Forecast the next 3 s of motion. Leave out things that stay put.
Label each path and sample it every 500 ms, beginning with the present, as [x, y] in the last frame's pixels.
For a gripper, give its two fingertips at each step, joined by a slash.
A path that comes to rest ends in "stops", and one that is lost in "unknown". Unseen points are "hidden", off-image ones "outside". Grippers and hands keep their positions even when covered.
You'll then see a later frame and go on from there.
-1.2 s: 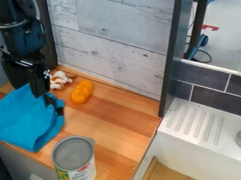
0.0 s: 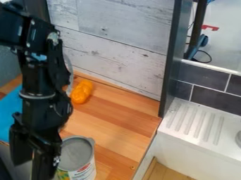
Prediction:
tin can with grey lid: [75, 163] [75, 163] [95, 149] [111, 126] [119, 109] [121, 106] [121, 106]
black robot gripper: [20, 164]/[41, 179] [21, 179]/[42, 179] [58, 159]/[77, 168] [78, 134]/[96, 143] [81, 113]/[100, 117] [60, 103]/[81, 109] [38, 98]/[61, 107]

